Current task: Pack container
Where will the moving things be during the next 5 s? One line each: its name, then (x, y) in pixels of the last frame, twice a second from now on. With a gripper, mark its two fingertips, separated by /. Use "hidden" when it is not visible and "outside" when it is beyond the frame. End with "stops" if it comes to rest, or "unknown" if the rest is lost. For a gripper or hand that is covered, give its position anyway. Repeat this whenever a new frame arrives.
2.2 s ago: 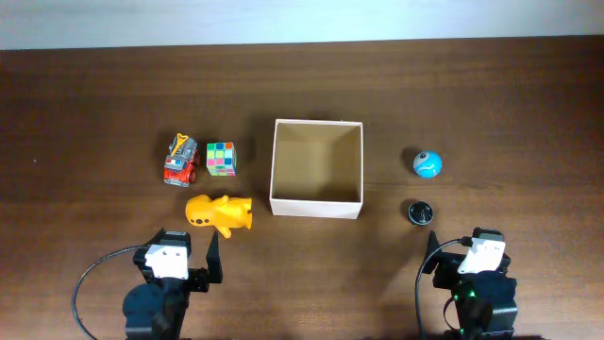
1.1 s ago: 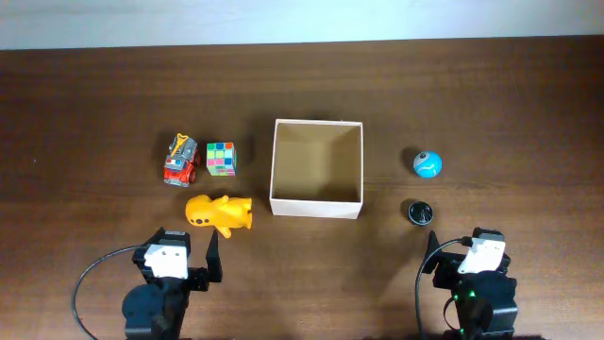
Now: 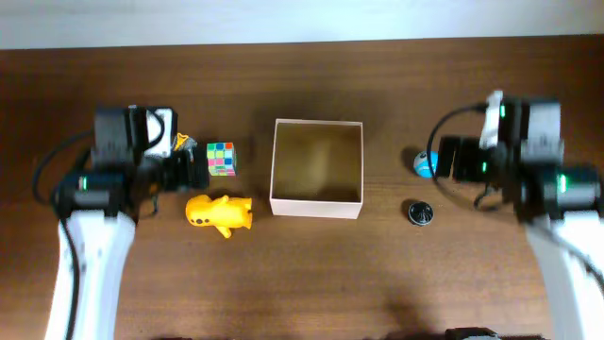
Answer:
red and grey toy truck: (181, 160) (181, 160) (181, 160) (181, 160) (187, 148) (201, 117) (245, 103) (298, 108) hidden (337, 155) (337, 155)
left gripper: (143, 161)/(197, 161) (156, 151)/(207, 151) (163, 151)/(206, 153) (163, 158)/(197, 161) (173, 150)/(200, 155) (185, 122)/(212, 128) (227, 110)/(253, 117) (298, 130)/(323, 138) (324, 152)/(352, 158) (320, 149)/(353, 156) (263, 131)/(299, 137)

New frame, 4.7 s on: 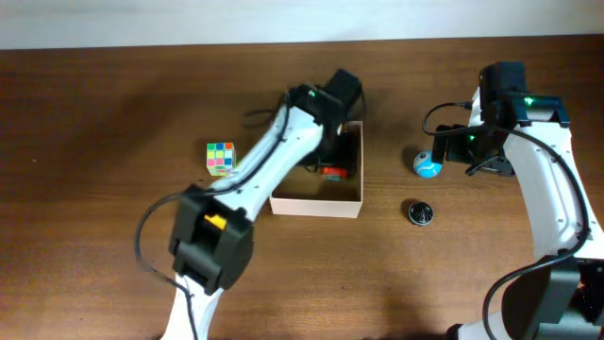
multicoloured puzzle cube: (222, 159) (222, 159) (222, 159) (222, 159) hidden hidden hidden hidden (299, 155) stops
left gripper: (319, 146)/(353, 155) (226, 121)/(264, 125) (201, 133)/(238, 136) (218, 148)/(252, 152) (246, 141)/(278, 145) (275, 133)/(304, 139) (278, 131)/(308, 138) (266, 131)/(297, 139) (253, 132)/(286, 140) (222, 146)/(262, 155) (208, 175)/(250, 182)

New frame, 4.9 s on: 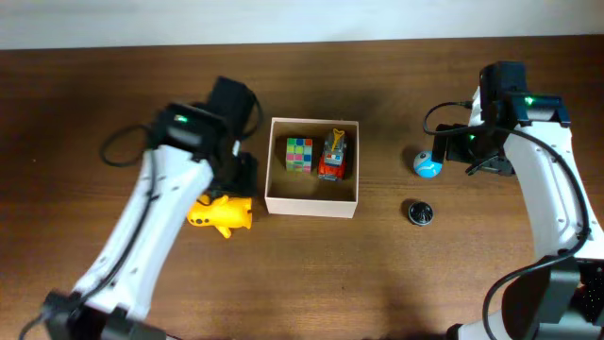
yellow animal toy: (219, 213) (219, 213) (220, 213) (220, 205) (277, 171) (311, 172) (321, 184) stops
blue ball: (428, 164) (428, 164) (428, 164) (428, 164) (428, 164) (428, 164) (428, 164) (428, 164) (428, 164) (428, 164) (408, 150)
left gripper: (208, 171)/(251, 178) (210, 192)/(245, 198) (213, 200)/(241, 206) (213, 192)/(239, 197) (268, 160)/(293, 171) (304, 161)/(329, 172) (287, 167)/(314, 175) (216, 152)/(251, 153) (145, 137)/(187, 131) (102, 127)/(149, 118) (102, 127)/(149, 118)
right gripper: (438, 149)/(491, 159) (438, 149)/(491, 159) (438, 149)/(491, 159) (438, 149)/(491, 159) (438, 149)/(491, 159) (438, 149)/(491, 159) (435, 148)/(487, 157) (429, 144)/(479, 153) (423, 140)/(470, 150) (412, 157)/(450, 164) (395, 146)/(426, 149)

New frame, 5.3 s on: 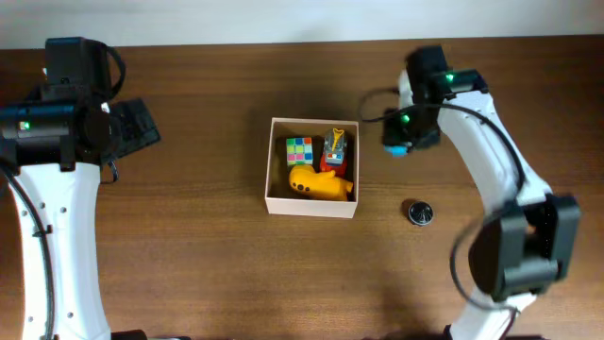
blue ball: (397, 143) (305, 170) (294, 179) (283, 187) stops
small round black object: (420, 213) hidden hidden (420, 213) (420, 213) (420, 213) (420, 213) (419, 209) (417, 199) hidden hidden
right gripper: (385, 141)/(412, 141) (322, 151)/(347, 143) (293, 169)/(321, 157) (320, 157)/(356, 147) (377, 143)/(422, 138) (401, 173)/(443, 175) (409, 201)/(441, 205) (409, 205)/(433, 210) (384, 184)/(408, 184) (325, 166)/(347, 157) (310, 167)/(339, 157)

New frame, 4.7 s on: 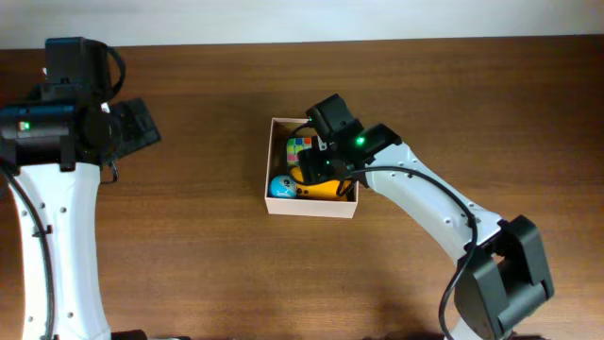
left gripper: (102, 127)/(149, 118) (102, 127)/(149, 118) (102, 127)/(149, 118) (102, 127)/(149, 118) (102, 127)/(149, 118) (101, 127)/(148, 117) (99, 126)/(146, 116) (97, 124)/(143, 114) (94, 138)/(143, 127) (91, 173)/(146, 161) (139, 223)/(192, 217)
right gripper: (304, 172)/(327, 162) (315, 163)/(350, 151) (349, 172)/(396, 162) (383, 193)/(432, 187) (417, 214)/(468, 212) (436, 228)/(488, 227) (433, 230)/(485, 228) (431, 232)/(481, 230) stops

